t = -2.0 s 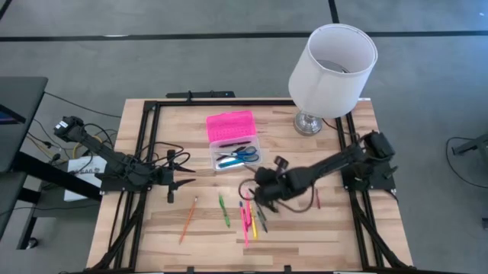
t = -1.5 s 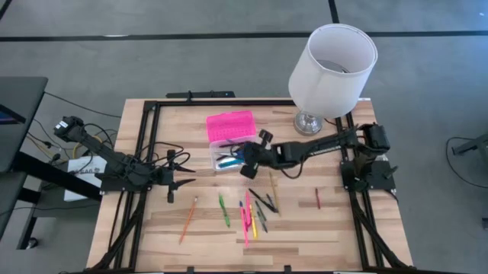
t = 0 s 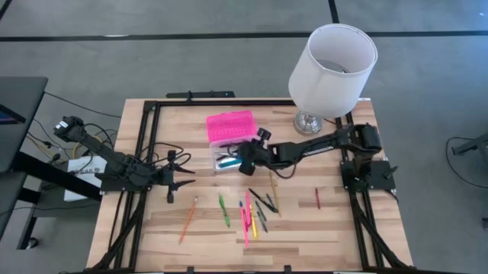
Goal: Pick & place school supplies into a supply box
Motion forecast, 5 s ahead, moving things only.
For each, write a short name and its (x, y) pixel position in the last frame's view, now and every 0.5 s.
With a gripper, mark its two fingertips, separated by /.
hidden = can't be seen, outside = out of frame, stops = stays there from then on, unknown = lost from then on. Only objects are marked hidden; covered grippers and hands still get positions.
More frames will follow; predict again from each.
orange pencil: (188, 221) (188, 221) (188, 221) (188, 221) (188, 221) (187, 219) hidden (176, 213) (173, 207) (175, 204) (179, 201)
robot's left gripper: (196, 173)/(196, 180) (195, 187)/(193, 194) (195, 196)/(194, 202) (193, 206)/(194, 212) (191, 209)/(192, 215) (186, 205)/(188, 211) (183, 205)/(184, 209) (184, 206)/(184, 208) (186, 206)/(186, 209) (190, 204)/(190, 207) (192, 201)/(192, 202)
robot's right gripper: (244, 147)/(246, 144) (260, 169)/(261, 165) (268, 181)/(270, 178) (272, 189)/(273, 185) stops

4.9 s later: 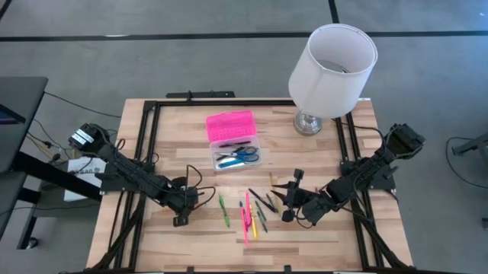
orange pencil: (177, 203) (185, 191) (187, 187) (187, 185) (188, 183) (194, 172) (206, 154) (211, 140) (206, 130) (209, 118) (210, 118)
robot's left gripper: (191, 203)/(191, 205) (191, 188)/(192, 189) (191, 185)/(191, 187) (191, 184)/(191, 185) (194, 184)/(194, 184) (202, 179)/(202, 179) (218, 159)/(219, 159) (230, 143)/(230, 143) (220, 136)/(220, 136) (202, 120)/(202, 123) (198, 118)/(198, 124)

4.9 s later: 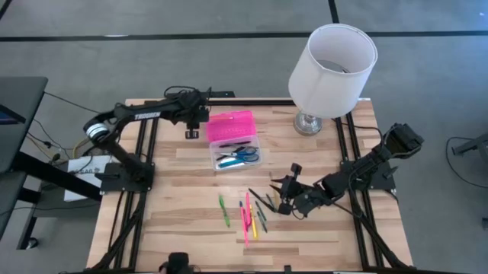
orange pencil: (210, 118) (210, 119) (210, 119) (210, 118) (213, 122) (217, 125) (225, 137) (228, 149) (232, 151) (233, 152) (236, 153)
robot's left gripper: (198, 118)/(198, 123) (200, 119)/(200, 124) (200, 119)/(200, 120) (200, 120)/(200, 121) (205, 125)/(205, 126) (206, 126)/(206, 127) (215, 144)/(215, 145) (218, 152)/(218, 152) (223, 157)/(223, 157) stops

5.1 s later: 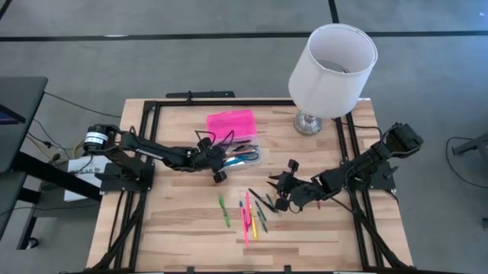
yellow wooden pencil: (274, 194) (274, 194) (274, 194) (274, 194) (274, 194) (274, 194) hidden (280, 196) hidden (289, 199) (286, 192)
robot's left gripper: (225, 157)/(226, 160) (225, 185)/(225, 190) (214, 205)/(213, 209) (213, 201)/(212, 205) stops
robot's right gripper: (268, 182)/(269, 178) (267, 184)/(269, 180) (269, 185)/(271, 182) (278, 185)/(280, 182) (272, 184)/(275, 182) (273, 187)/(276, 185) (278, 193)/(281, 191) (282, 196)/(283, 195) (287, 202)/(288, 202) (287, 200)/(287, 200) (287, 196)/(287, 196)

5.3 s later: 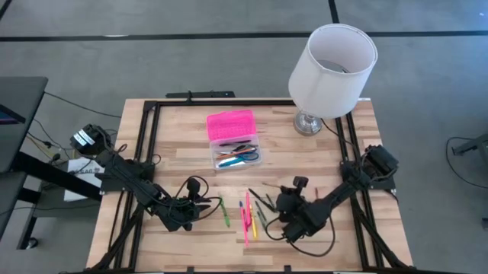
yellow wooden pencil: (284, 189) (274, 172) (252, 153) (241, 145) (238, 149) (236, 152) stops
robot's left gripper: (211, 202)/(210, 205) (211, 201)/(210, 205) (206, 196)/(206, 200) (202, 191)/(202, 195) (201, 191)/(201, 195) (201, 191)/(201, 195) (201, 192)/(201, 196) (207, 205)/(206, 209) (221, 210)/(219, 214) (227, 209)/(224, 213) (224, 206)/(222, 209)
robot's right gripper: (282, 188)/(282, 188) (269, 168)/(269, 168) (247, 153)/(247, 153) (238, 149)/(238, 149) (236, 146)/(236, 145) (237, 147)/(238, 145) (239, 154)/(240, 152) (263, 173)/(264, 172) (275, 187)/(276, 186) stops

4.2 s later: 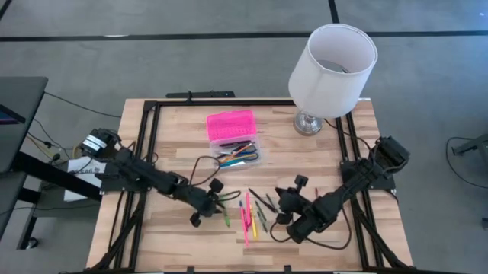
green pen: (224, 211) (224, 210) (224, 208) (223, 207) (223, 207) (220, 208) (219, 203) (218, 197) (230, 162) (236, 148) (236, 148)
robot's left gripper: (225, 209)/(222, 212) (227, 210)/(224, 214) (221, 204)/(220, 207) (218, 204)/(217, 206) (218, 205)/(216, 207) (218, 200)/(217, 201) (219, 190)/(218, 191) (224, 177)/(223, 178) (235, 153)/(236, 155) (235, 143)/(235, 144) (234, 141)/(235, 145)

